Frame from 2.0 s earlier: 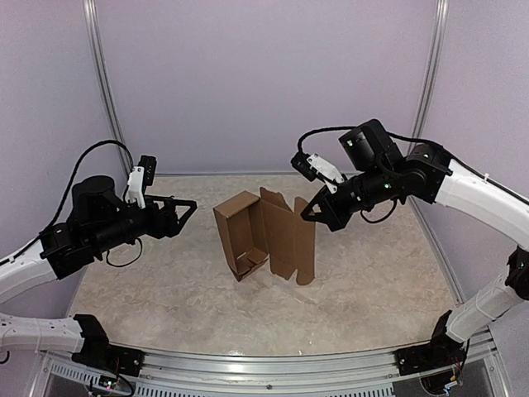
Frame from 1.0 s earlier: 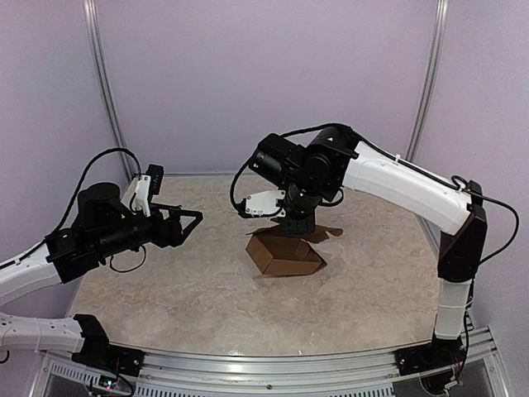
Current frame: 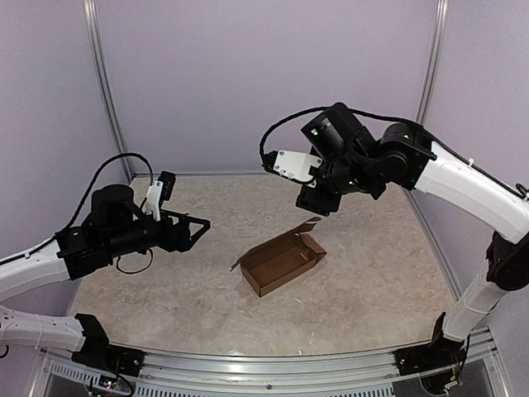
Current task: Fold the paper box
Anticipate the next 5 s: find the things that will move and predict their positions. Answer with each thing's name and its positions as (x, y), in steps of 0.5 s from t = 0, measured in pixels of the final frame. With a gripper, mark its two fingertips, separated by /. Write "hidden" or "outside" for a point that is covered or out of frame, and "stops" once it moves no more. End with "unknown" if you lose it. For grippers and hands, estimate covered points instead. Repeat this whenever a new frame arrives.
brown cardboard box: (279, 260) (279, 260) (279, 260) (279, 260) (279, 259) (279, 258) (278, 259) (277, 262) (275, 261) (272, 260) (268, 260)
robot's left gripper: (187, 218)/(208, 223) (206, 240)/(229, 256) (233, 230)/(257, 249) (253, 234)/(270, 251) (259, 241)/(264, 247) (260, 243)/(261, 243) (255, 239)/(256, 239) (252, 244)/(252, 245) stops
robot's right gripper: (300, 200)/(310, 168) (336, 230)/(357, 218) (337, 241)/(357, 239) (337, 241)/(357, 241) (334, 243)/(354, 244) (326, 243)/(343, 245) (317, 238)/(329, 244) (312, 242)/(319, 248) (309, 246)/(313, 250) (301, 250)/(306, 251) (297, 259)/(304, 257)

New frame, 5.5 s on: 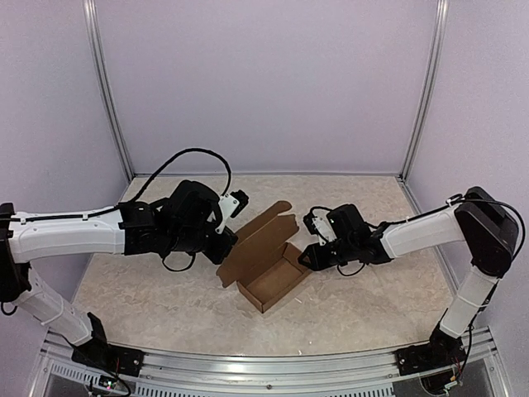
brown cardboard box: (264, 260) (266, 264) (271, 266) (280, 277) (283, 285) (289, 294) (289, 288) (288, 281) (286, 279) stops
robot's left gripper: (235, 239)/(236, 239) (236, 242)/(236, 242) (246, 243)/(247, 244) (253, 253)/(254, 254) (253, 272)/(254, 272) (255, 275)/(255, 275) (252, 265)/(252, 266) (255, 260)/(255, 260) stops
robot's right gripper: (299, 261)/(304, 260) (303, 267)/(307, 266) (308, 270)/(309, 269) (321, 278)/(321, 278) (319, 281)/(322, 280) (313, 278)/(320, 273) (318, 284)/(327, 278) (319, 275)/(332, 268) (321, 277)/(332, 271) (318, 280)/(324, 276) (317, 278)/(317, 278)

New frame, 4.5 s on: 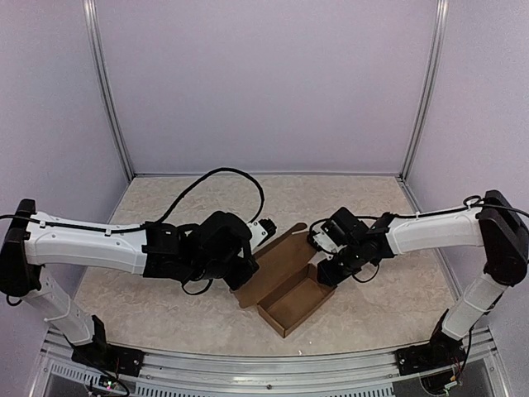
brown cardboard box: (284, 280) (283, 279) (282, 277) (279, 272) (276, 274) (274, 273) (273, 266) (276, 268) (279, 272) stops
robot's left gripper: (252, 260)/(253, 260) (252, 257)/(252, 258) (251, 256)/(251, 256) (247, 253)/(247, 254) (246, 253)/(247, 254) (242, 254)/(242, 255) (249, 244)/(249, 245) (255, 246)/(255, 246) (263, 253)/(264, 254) (277, 273)/(277, 273) (277, 284)/(277, 284)
robot's right gripper: (318, 280)/(325, 276) (317, 278)/(317, 278) (320, 276)/(321, 276) (319, 272)/(320, 271) (316, 275)/(319, 272) (309, 272)/(322, 264) (312, 267)/(328, 258) (322, 288)/(330, 286) (310, 287)/(311, 287) stops

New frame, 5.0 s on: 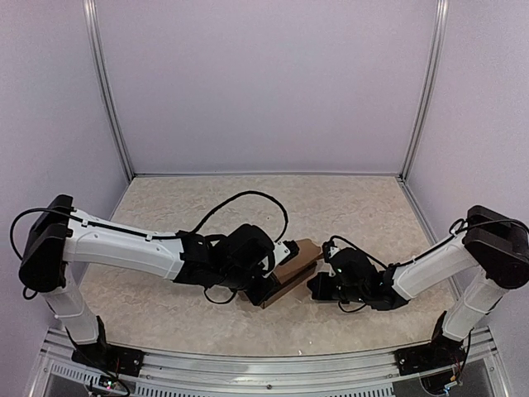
robot's left gripper: (277, 285)/(277, 285) (272, 281)/(279, 289) (258, 260)/(273, 276) (227, 246)/(245, 263) (207, 270)/(224, 287) (219, 270)/(233, 287) (223, 269)/(237, 285) (230, 269)/(240, 280) (234, 274)/(234, 275) (231, 269)/(232, 269) (225, 272)/(225, 272)
robot's right gripper: (308, 284)/(308, 284) (306, 282)/(311, 283) (311, 280)/(324, 279) (320, 266)/(339, 256) (321, 248)/(341, 230) (328, 237)/(349, 220) (327, 242)/(347, 225) (327, 243)/(347, 227) (327, 245)/(347, 229) (331, 244)/(351, 229) (330, 260)/(346, 242)

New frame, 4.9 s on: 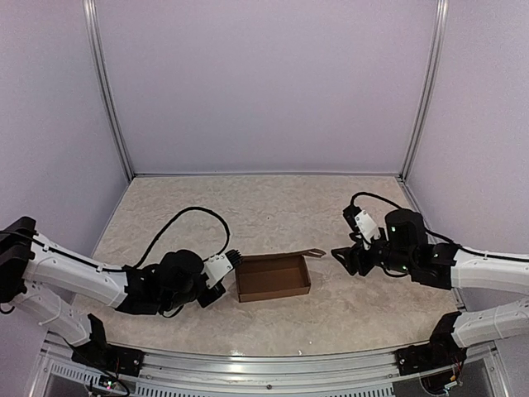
brown cardboard box: (273, 275) (273, 277) (272, 276) (270, 272) (269, 265) (270, 260) stops
robot's left gripper: (225, 271)/(225, 272) (224, 272)/(225, 272) (224, 272)/(224, 272) (223, 268)/(223, 268) (224, 266)/(224, 266) (232, 258)/(232, 258) (238, 263)/(238, 263) stops
robot's right gripper: (333, 252)/(350, 236) (319, 267)/(332, 247) (311, 261)/(318, 248) (313, 259)/(316, 252) (315, 255)/(315, 255) (312, 254)/(313, 254) (312, 256)/(312, 256) (310, 254)/(310, 254) (306, 254)/(307, 254) (303, 255)/(303, 255) (302, 253)/(302, 253)

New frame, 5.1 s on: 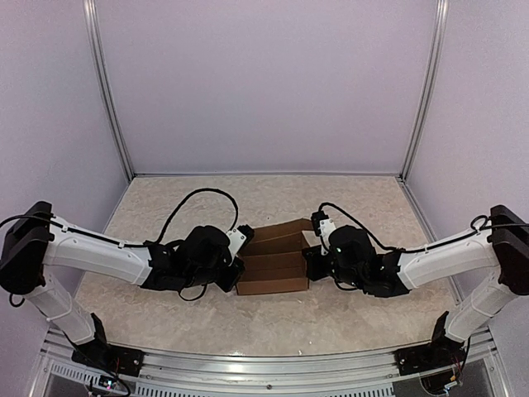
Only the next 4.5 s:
robot's left gripper: (242, 264)/(242, 264) (242, 266)/(242, 266) (243, 265)/(243, 265) (246, 266)/(246, 266) (244, 264)/(245, 264) (243, 264)/(243, 264) (244, 263)/(244, 264) (243, 263)/(245, 265) (240, 261)/(256, 271) (238, 267)/(255, 281)
robot's right gripper: (302, 252)/(302, 252) (301, 251)/(301, 251) (304, 265)/(306, 264) (306, 264)/(314, 263) (331, 259)/(340, 256) (315, 213)/(321, 211) (286, 213)/(286, 213) (285, 231)/(285, 231) (285, 245)/(285, 245) (283, 246)/(283, 246)

